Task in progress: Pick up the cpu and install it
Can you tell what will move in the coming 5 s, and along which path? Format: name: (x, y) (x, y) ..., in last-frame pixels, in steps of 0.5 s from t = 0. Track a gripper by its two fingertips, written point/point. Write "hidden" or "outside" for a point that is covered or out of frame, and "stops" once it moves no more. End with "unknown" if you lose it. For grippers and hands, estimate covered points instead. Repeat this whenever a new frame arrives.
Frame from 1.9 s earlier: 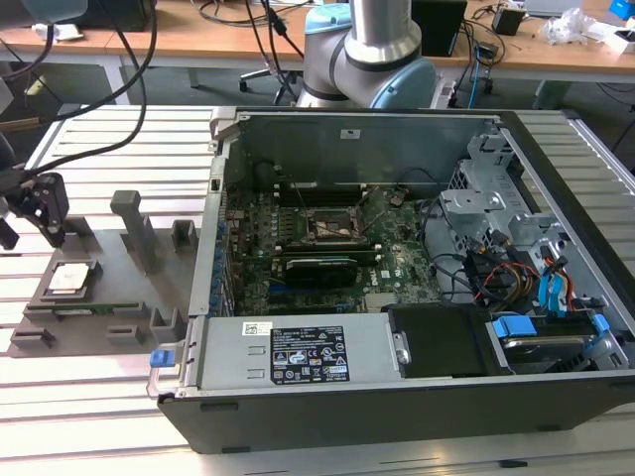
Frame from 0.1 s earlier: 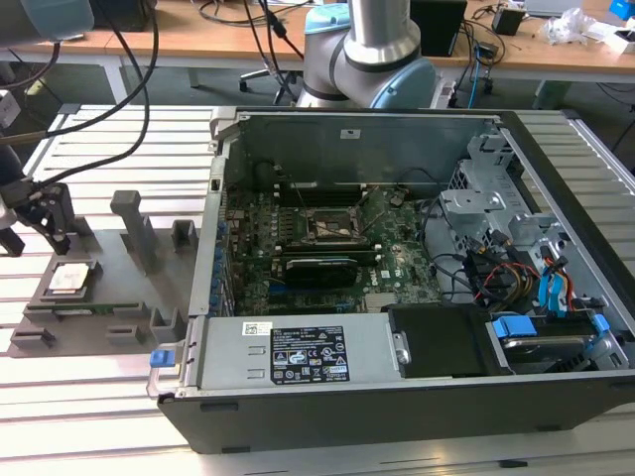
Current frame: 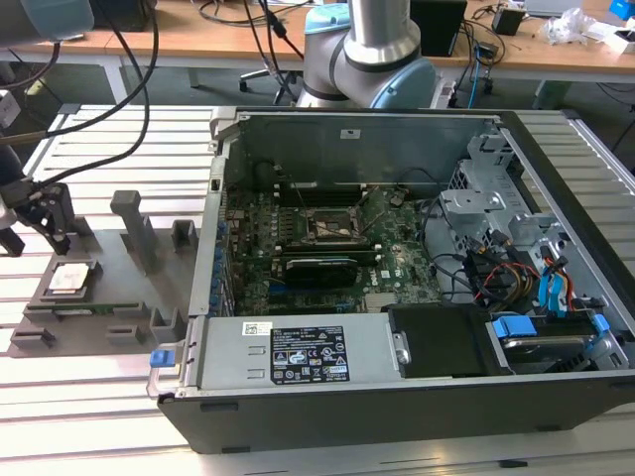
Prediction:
gripper: (64, 252)/(23, 254) (68, 258)/(28, 260) (71, 261)/(31, 263) (72, 263)/(32, 265) (73, 265)/(34, 267) (78, 270)/(39, 272) (85, 275)/(47, 277) (88, 278)/(51, 280) stops

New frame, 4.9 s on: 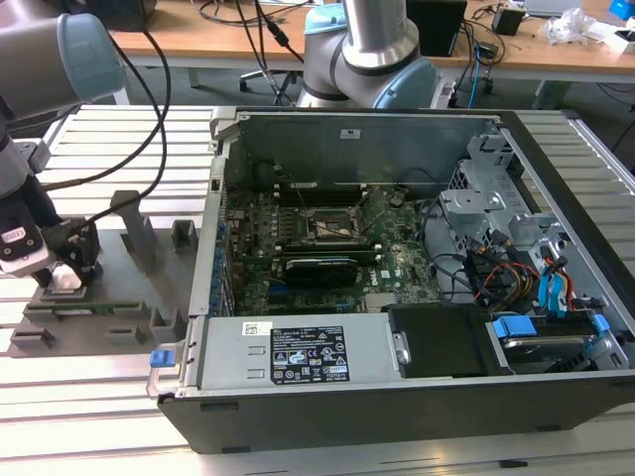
square silver CPU: (68, 278) (69, 278) (69, 278) (69, 278) (69, 278) (68, 276) (65, 273) (62, 269) (58, 265) (54, 260) (49, 255)
gripper: (88, 281)/(50, 283) (91, 281)/(53, 284) (91, 281)/(53, 284) (89, 282)/(56, 284) (89, 282)/(56, 284) (89, 281)/(55, 284) (86, 276)/(51, 279) (82, 271)/(47, 274) (80, 267)/(44, 270) (77, 264)/(41, 266) (73, 259)/(37, 261)

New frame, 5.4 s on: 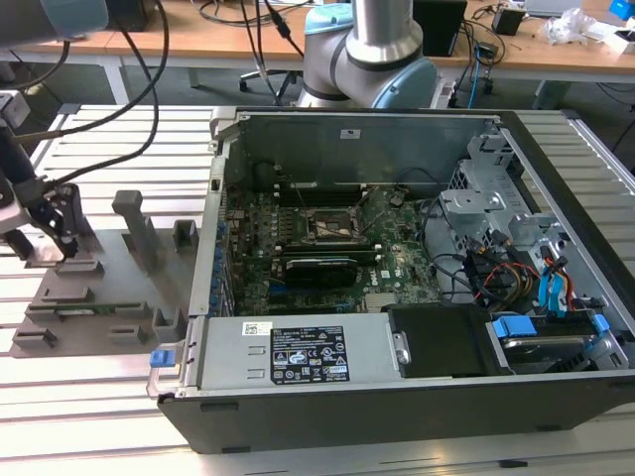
square silver CPU: (45, 250) (40, 244) (36, 240) (33, 236) (28, 230) (24, 225) (21, 220) (17, 215) (13, 211) (10, 206) (6, 201)
gripper: (70, 254)/(33, 256) (66, 248)/(28, 250) (62, 243)/(24, 245) (60, 239)/(20, 241) (56, 234)/(16, 236) (52, 229)/(12, 231) (49, 224)/(8, 226) (46, 220)/(4, 222) (42, 215)/outside (39, 210)/outside (35, 204)/outside

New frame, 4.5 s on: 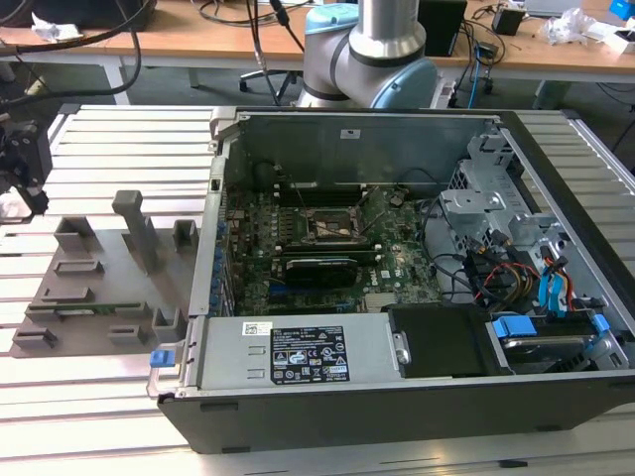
square silver CPU: (10, 206) (6, 201) (2, 195) (0, 189) (0, 184) (0, 178) (0, 173) hidden hidden (3, 163) (11, 163)
gripper: (39, 210)/outside (35, 204)/outside (31, 200)/outside (27, 194)/outside (22, 188)/outside (22, 182)/outside (16, 172)/outside (13, 169)/outside (15, 169)/outside (28, 169)/outside (40, 169)/outside

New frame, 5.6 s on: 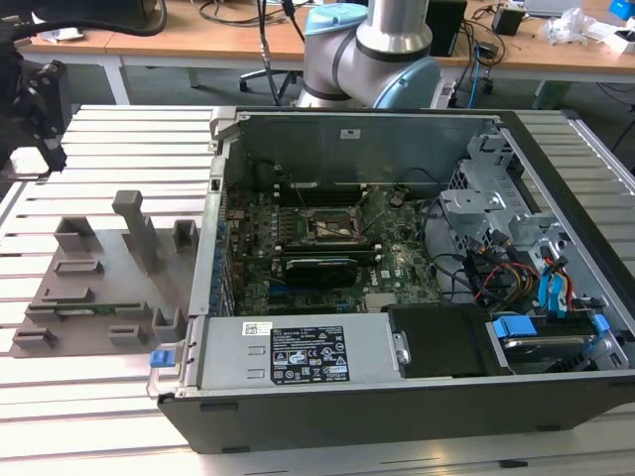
square silver CPU: (27, 163) (40, 163) (56, 163) (75, 163) (91, 163) (105, 163) (118, 164) (131, 164) (143, 164) (154, 164) (164, 164)
gripper: (57, 169)/(10, 170) (71, 169)/(25, 170) (84, 169)/(37, 170) (107, 169)/(61, 170) (121, 169)/(76, 170) (133, 169)/(87, 171) (146, 169)/(101, 171) (160, 169)/(115, 171) (171, 169)/(127, 171) (180, 169)/(136, 171) (191, 170)/(147, 171)

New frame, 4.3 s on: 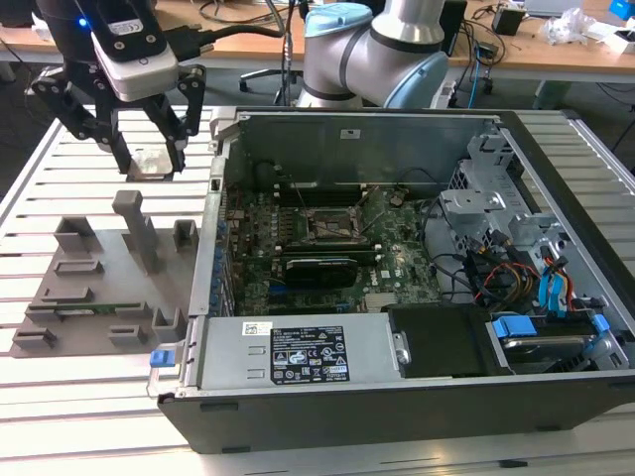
square silver CPU: (150, 164) (160, 164) (172, 165) (187, 165) (199, 169) (213, 171) (230, 171) (248, 169) (265, 168) (282, 167) (295, 167)
gripper: (176, 169)/(132, 171) (186, 169)/(142, 171) (199, 170)/(155, 171) (215, 170)/(171, 172) (224, 175)/(181, 177) (236, 177)/(194, 179) (251, 176)/(210, 178) (269, 176)/(229, 177) (287, 173)/(249, 174) (303, 172)/(265, 173) (314, 172)/(277, 173)

